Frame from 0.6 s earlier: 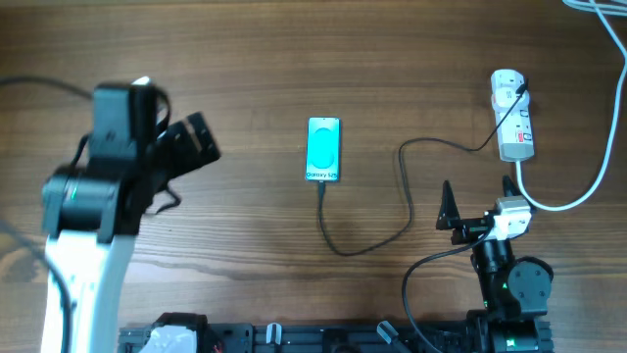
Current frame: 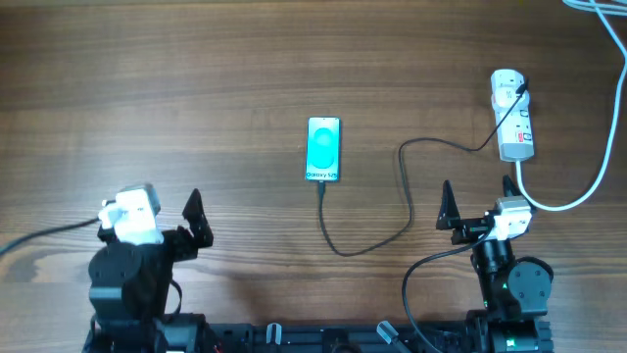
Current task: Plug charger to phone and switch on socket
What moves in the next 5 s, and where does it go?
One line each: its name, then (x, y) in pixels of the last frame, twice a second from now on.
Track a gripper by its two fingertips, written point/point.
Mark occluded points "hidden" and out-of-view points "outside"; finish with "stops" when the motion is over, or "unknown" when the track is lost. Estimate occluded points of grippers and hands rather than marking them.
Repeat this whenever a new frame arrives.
robot's left gripper: (139, 201)/(196, 192) (145, 195)/(201, 188) (151, 180)/(206, 178) (148, 181)/(200, 175) (155, 191)/(205, 183) stops

